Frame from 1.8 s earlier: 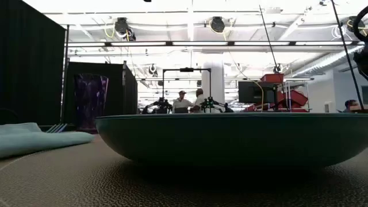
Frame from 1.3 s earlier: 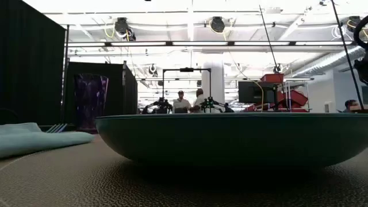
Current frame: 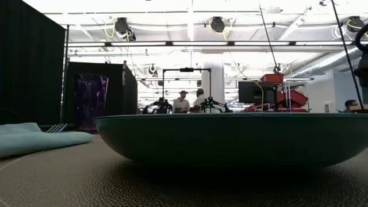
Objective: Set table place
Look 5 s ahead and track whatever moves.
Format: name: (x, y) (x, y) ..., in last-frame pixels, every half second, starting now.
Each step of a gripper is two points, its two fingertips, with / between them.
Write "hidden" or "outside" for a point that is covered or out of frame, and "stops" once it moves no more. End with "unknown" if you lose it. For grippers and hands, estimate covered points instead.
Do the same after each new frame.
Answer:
purple faceted plastic cup: (90, 103) (90, 103) (90, 103) (90, 103) (90, 103) (90, 103) (90, 103) (92, 103) (116, 99) (154, 91) (182, 85)
left gripper: outside outside outside outside (113, 42)/(125, 33) (86, 56)/(100, 55) (76, 75)/(92, 76) (85, 92)/(95, 91) (110, 96)/(117, 93) (145, 92)/(152, 88) (176, 83)/(181, 80)
right gripper: outside outside outside outside (246, 32)/(251, 42) (196, 35)/(199, 46) (176, 37)/(179, 48) (178, 39)/(181, 50) (191, 37)/(194, 47) (211, 28)/(214, 37) (229, 13)/(231, 23)

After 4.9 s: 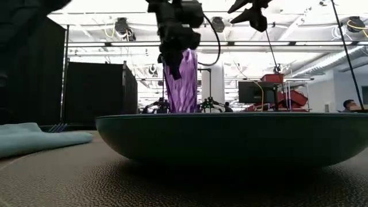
purple faceted plastic cup: (182, 82) (184, 98) (184, 99) (184, 98) (184, 98) (184, 98) (182, 98) (181, 98) (181, 91) (187, 59) (255, 67)
left gripper: (176, 80)/(181, 78) (178, 93)/(182, 91) (179, 93)/(184, 91) (179, 75)/(183, 71) (168, 47)/(172, 45) outside outside outside (113, 41)/(115, 34) stops
right gripper: (228, 13)/(230, 22) (232, 13)/(235, 23) (232, 13)/(235, 23) (233, 13)/(235, 23) (232, 19)/(235, 28) (223, 39)/(227, 48) (209, 50)/(216, 60) (196, 62)/(205, 72) (187, 69)/(197, 78) (197, 57)/(201, 58) (258, 62)/(266, 56)

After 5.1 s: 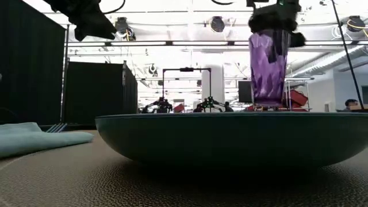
purple faceted plastic cup: (269, 68) (280, 87) (279, 94) (279, 97) stops
left gripper: (114, 39)/(117, 32) (121, 38)/(124, 29) (125, 39)/(129, 30) (127, 37)/(130, 29) (127, 36)/(130, 28) (127, 35)/(129, 27) (131, 22)/(131, 14) (132, 14)/(131, 6) (122, 9)/(121, 3) (107, 2)/(106, 0) (121, 12)/(118, 4)
right gripper: (270, 63)/(279, 55) (283, 78)/(292, 72) (283, 83)/(291, 78) (279, 74)/(287, 72) (275, 56)/(280, 59) (270, 39)/(274, 46) (288, 18)/(290, 23) (311, 5)/(314, 6) (312, 0)/(314, 0) (301, 0)/(299, 0) (311, 0)/(302, 0)

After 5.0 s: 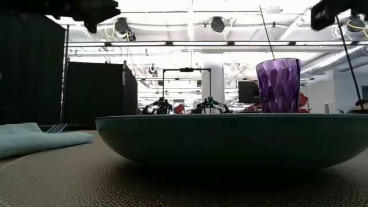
purple faceted plastic cup: (279, 98) (279, 98) (279, 98) (279, 98) (279, 98) (278, 98) (278, 99) (280, 105) (283, 110) stops
left gripper: (121, 12)/(118, 4) (116, 36)/(117, 30) (112, 39)/(113, 32) (107, 31)/(106, 24) (104, 38)/(103, 31) (104, 56)/(103, 51) (103, 70)/(103, 65) (101, 61)/(100, 56) (100, 53)/(97, 46) (99, 52)/(95, 43) outside
right gripper: (311, 0)/(302, 0) (306, 6)/(293, 19) (300, 21)/(290, 32) (302, 26)/(292, 36) (300, 31)/(290, 40) (296, 40)/(287, 48) (294, 45)/(286, 54) (300, 39)/(290, 48) (306, 33)/(294, 42) (309, 30)/(296, 40) outside

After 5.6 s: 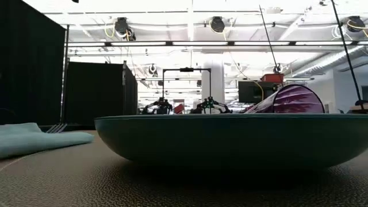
purple faceted plastic cup: (282, 113) (282, 113) (282, 113) (282, 113) (282, 113) (264, 110) (253, 60) (244, 29) (229, 30) (231, 43) (248, 62)
right gripper: outside (273, 25)/(275, 34) (287, 54)/(292, 57) (296, 68)/(305, 75) (297, 86)/(304, 96) (283, 87)/(285, 96) (276, 39)/(279, 45) (263, 9)/(270, 15) (244, 13)/(252, 21) (240, 28)/(251, 35) (252, 47)/(265, 50)

